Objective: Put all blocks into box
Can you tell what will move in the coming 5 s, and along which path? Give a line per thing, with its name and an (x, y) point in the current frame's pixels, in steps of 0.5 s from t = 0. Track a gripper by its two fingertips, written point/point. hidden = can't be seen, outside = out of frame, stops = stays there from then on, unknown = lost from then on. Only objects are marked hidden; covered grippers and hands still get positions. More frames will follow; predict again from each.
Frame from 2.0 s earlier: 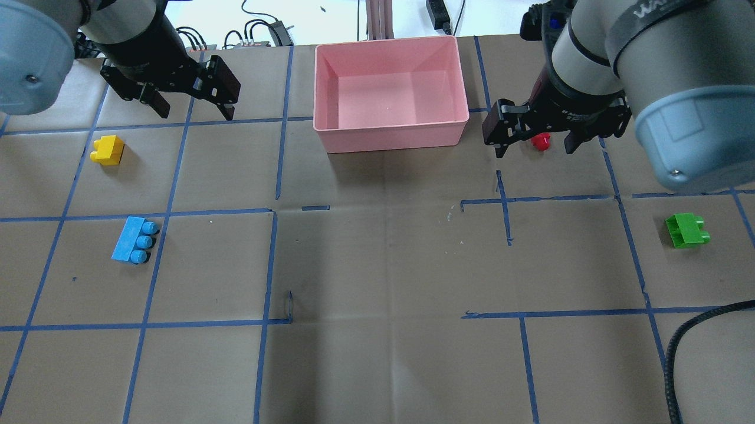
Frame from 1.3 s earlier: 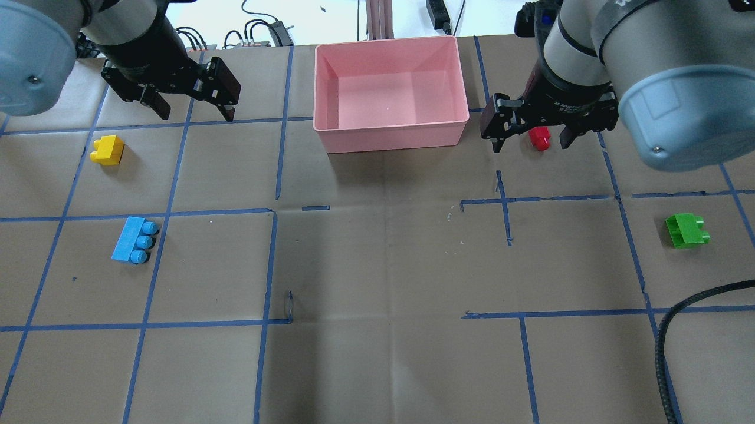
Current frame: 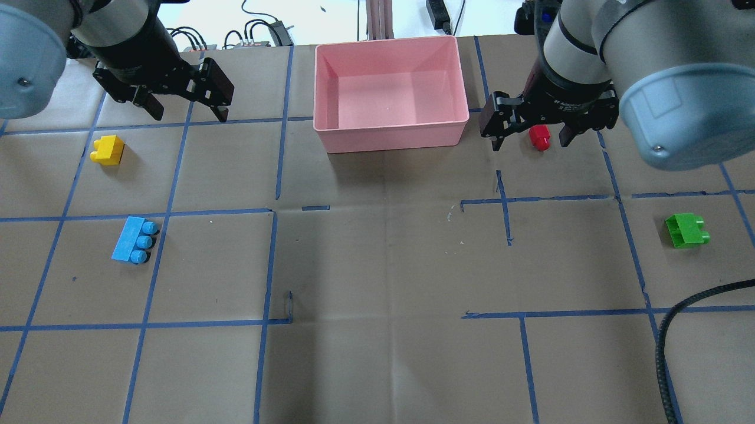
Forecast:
robot's left gripper: (161, 116)/(219, 117) (74, 122)/(131, 123) (2, 153)/(55, 156) (19, 178)/(67, 176) (60, 188)/(103, 185) (105, 199)/(144, 200) (126, 221)/(163, 223) (125, 225)/(161, 229) (122, 224)/(158, 229) (128, 230)/(164, 234) (135, 235)/(163, 238)
robot's right gripper: (496, 146)/(558, 143) (495, 149)/(557, 146) (494, 154)/(555, 151) (496, 158)/(557, 154) (523, 150)/(582, 140) (618, 138)/(675, 125) (691, 143)/(747, 130) (704, 186)/(752, 177) (683, 211)/(725, 204) (680, 220)/(720, 215) (674, 226)/(715, 221)

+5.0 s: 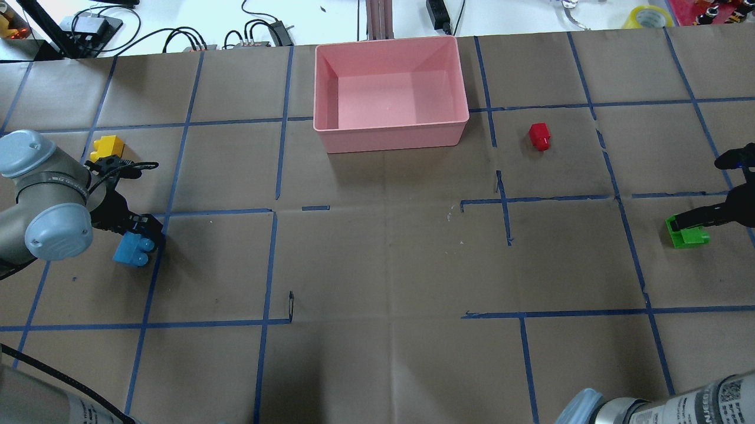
blue block: (134, 246) (136, 249) (100, 203) (104, 154) (189, 98) (274, 42) (329, 54) (355, 78) (352, 97) (350, 104) (350, 104)
green block: (687, 230) (687, 230) (687, 230) (687, 230) (689, 230) (691, 230) (697, 226) (727, 201) (728, 161) (668, 111) (536, 86)
robot's left gripper: (135, 235)/(163, 238) (136, 237)/(159, 240) (103, 199)/(129, 201) (84, 138)/(112, 136) (164, 83)/(192, 78) (260, 41)/(288, 34) (319, 55)/(346, 48) (341, 74)/(366, 68) (328, 61)/(366, 51) (263, 20)/(307, 10) (192, 14)/(238, 8)
robot's right gripper: (674, 226)/(715, 221) (673, 231)/(712, 226) (675, 234)/(714, 230) (676, 234)/(711, 231) (680, 233)/(708, 230) (681, 232)/(708, 229) (687, 228)/(715, 224) (713, 205)/(743, 201) (727, 164)/outside (658, 118)/(686, 108) (527, 90)/(552, 80)

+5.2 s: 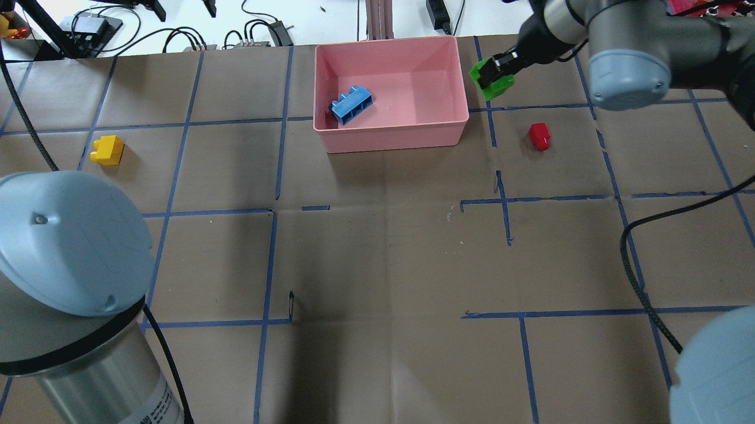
green block: (492, 78) (457, 91) (422, 104) (418, 110) stops
yellow block: (107, 150) (107, 150) (107, 150) (107, 150) (107, 150) (107, 150) (106, 150) (98, 140) (87, 88) (163, 35) (290, 46)
robot's left gripper: (163, 19)/(209, 14) (78, 56)/(121, 53) (58, 96)/(97, 94) (79, 122)/(114, 119) (90, 144)/(124, 142) (91, 154)/(124, 151) (95, 157)/(120, 154) (89, 146)/(112, 144) (78, 97)/(105, 96) (152, 44)/(181, 39) (284, 52)/(311, 42)
robot's right gripper: (484, 84)/(509, 74) (421, 72)/(445, 63) (415, 55)/(443, 42) (426, 56)/(461, 37) (498, 75)/(537, 57) (536, 104)/(581, 94) (531, 131)/(573, 123) (527, 136)/(567, 128) (531, 141)/(571, 134) (527, 141)/(566, 135) (521, 141)/(558, 136)

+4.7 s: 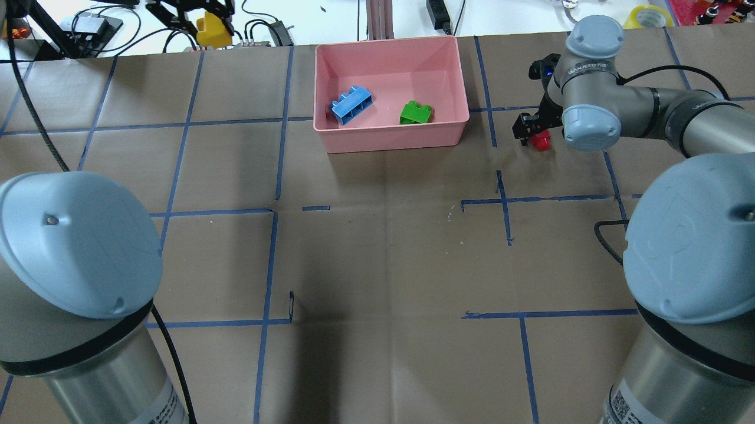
yellow block: (212, 31) (329, 54) (352, 80) (380, 108) (393, 108) (393, 108) (393, 108) (393, 108) (393, 108) (395, 105) (398, 102)
red block: (539, 137) (539, 137) (540, 138) (551, 121) (551, 97) (466, 89) (404, 83) (388, 82) (377, 80) (375, 102) (373, 125)
robot's left gripper: (199, 41)/(228, 34) (314, 62)/(341, 52) (340, 87)/(364, 78) (328, 70)/(366, 55) (262, 35)/(306, 19) (195, 57)/(246, 49) (173, 98)/(229, 94) (171, 102)/(228, 99) (184, 103)/(240, 100) (183, 108)/(240, 107) (186, 113)/(242, 112)
robot's right gripper: (524, 142)/(563, 136) (521, 141)/(555, 136) (532, 143)/(547, 141) (542, 125)/(557, 122) (538, 101)/(555, 99) (460, 74)/(478, 74) (386, 90)/(402, 92) (374, 89)/(403, 95) (369, 81)/(411, 89) (368, 64)/(412, 72) (382, 56)/(430, 64)

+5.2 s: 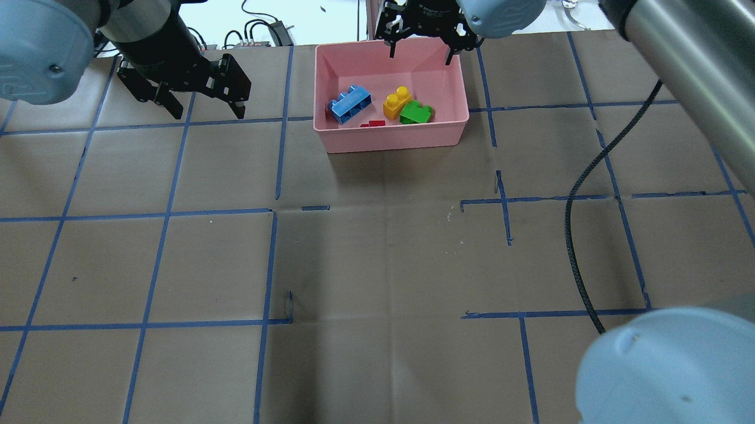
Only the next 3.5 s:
robot's right gripper: (396, 55)/(447, 62) (437, 69)/(498, 68) (469, 109)/(532, 102) (506, 174)/(570, 174) (511, 157)/(577, 159) (487, 146)/(553, 146) (488, 156)/(553, 154) (486, 166)/(550, 164)

